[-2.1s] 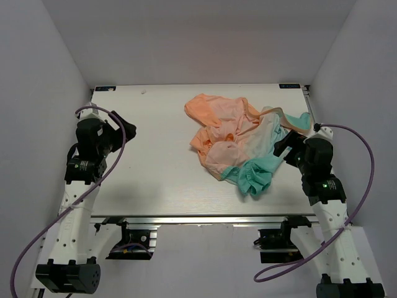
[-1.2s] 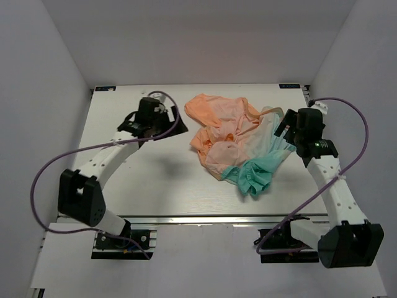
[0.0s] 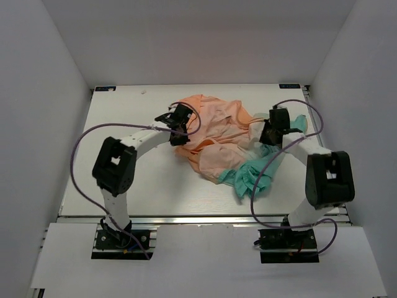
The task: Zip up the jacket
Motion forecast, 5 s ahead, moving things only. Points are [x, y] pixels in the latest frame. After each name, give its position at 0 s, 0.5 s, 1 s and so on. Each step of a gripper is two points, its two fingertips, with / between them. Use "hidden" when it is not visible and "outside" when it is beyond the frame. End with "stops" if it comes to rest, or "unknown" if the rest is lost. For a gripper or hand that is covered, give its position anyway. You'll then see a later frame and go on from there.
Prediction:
orange and teal jacket: [236, 142] [196, 162] [196, 163] [198, 161] [204, 154] [210, 162] [208, 162] [204, 163] [203, 167] stops
robot's left gripper: [181, 143]/[181, 143] [143, 164]/[143, 164] [143, 146]/[143, 146] [142, 145]/[142, 145] [141, 150]/[141, 150] [137, 159]/[138, 158] [134, 165]/[135, 165] [126, 164]/[127, 164] [118, 181]/[129, 170] [121, 165]/[137, 150] [148, 171]/[165, 161]
robot's right gripper: [262, 140]/[262, 140] [224, 159]/[235, 158] [226, 171]/[243, 167] [211, 200]/[211, 200] [283, 174]/[283, 174] [263, 164]/[282, 169] [241, 168]/[250, 168] [259, 181]/[259, 181] [262, 193]/[276, 196] [241, 166]/[260, 162] [249, 166]/[269, 160]

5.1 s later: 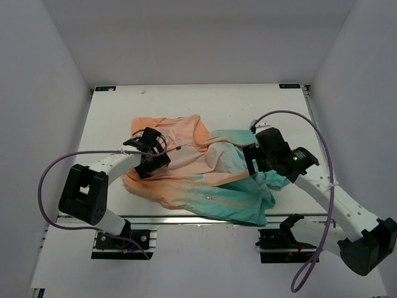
orange and teal jacket: [203, 170] [203, 170] [201, 163] [199, 158] [199, 156] [198, 156] [198, 156] [198, 156] [198, 156] [197, 157] [195, 159]
robot's left gripper: [149, 175]/[165, 165] [136, 173]/[151, 161] [132, 146]/[145, 135] [134, 137]/[149, 127] [134, 137]/[149, 128] [127, 140]/[142, 126] [125, 173]/[140, 159] [124, 179]/[139, 165] [125, 179]/[141, 165] stops
robot's right gripper: [250, 167]/[269, 160] [242, 173]/[258, 163] [242, 165]/[242, 165] [236, 169]/[236, 169] [245, 146]/[264, 147] [197, 109]/[214, 109] [189, 110]/[200, 113] [190, 114]/[197, 116] [192, 118]/[200, 120] [189, 111]/[189, 111] [134, 144]/[145, 133]

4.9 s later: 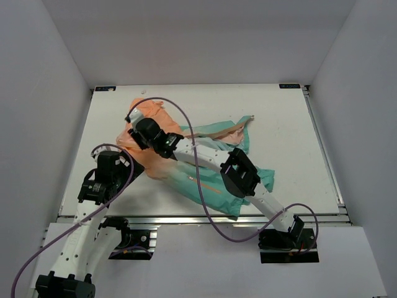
orange and teal jacket: [195, 159] [195, 159] [196, 158] [194, 152] [186, 147] stops
robot's left gripper: [127, 181]/[142, 167] [133, 178]/[147, 164] [137, 161]/[150, 148] [143, 123]/[156, 114] [150, 111]/[165, 105] [149, 153]/[166, 143] [146, 183]/[162, 173] [144, 183]/[161, 173] [156, 179]/[171, 173] [182, 200]/[199, 200] [192, 202]/[210, 204]
robot's right gripper: [139, 138]/[146, 132] [178, 119]/[195, 113] [224, 110]/[239, 109] [230, 145]/[246, 146] [216, 162]/[233, 158] [226, 184]/[243, 178] [197, 181]/[208, 178] [193, 178]/[193, 178] [205, 197]/[205, 197] [208, 199]/[208, 199] [215, 188]/[222, 190]

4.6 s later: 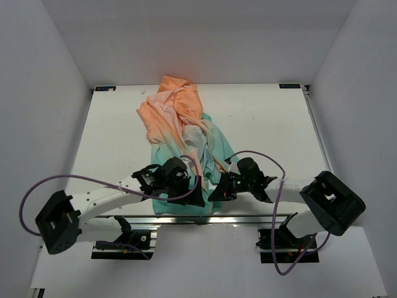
orange and teal jacket: [184, 148] [185, 149] [185, 149] [185, 149] [185, 148] [184, 143] [182, 138] [182, 131] [181, 132] [178, 137] [182, 135]
robot's left gripper: [186, 202]/[204, 204] [194, 202]/[212, 204] [195, 208]/[208, 210] [193, 208]/[206, 210] [189, 214]/[202, 217] [191, 215]/[191, 215] [178, 180]/[178, 180] [170, 161]/[170, 161] [162, 170]/[163, 170] [160, 185]/[160, 185] [182, 180]/[182, 180]
robot's right gripper: [208, 199]/[208, 199] [219, 183]/[227, 185] [236, 179]/[247, 183] [241, 181]/[253, 185] [245, 181]/[257, 185] [241, 179]/[252, 180] [229, 177]/[239, 175] [225, 173]/[235, 171] [225, 176]/[235, 174] [226, 176]/[236, 174] [227, 172]/[238, 170]

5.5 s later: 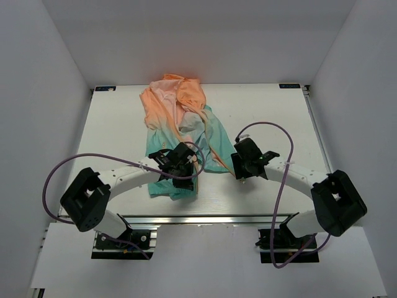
robot's left gripper: [192, 188]/[192, 188] [189, 187]/[189, 187] [188, 185]/[188, 185] [186, 185]/[186, 185] [188, 177]/[188, 177] [190, 159]/[190, 159] stops
robot's right gripper: [238, 174]/[249, 172] [237, 178]/[240, 177] [225, 184]/[225, 184] [226, 186]/[231, 185] [219, 182]/[219, 182] [204, 161]/[204, 161] [201, 156]/[201, 156] stops

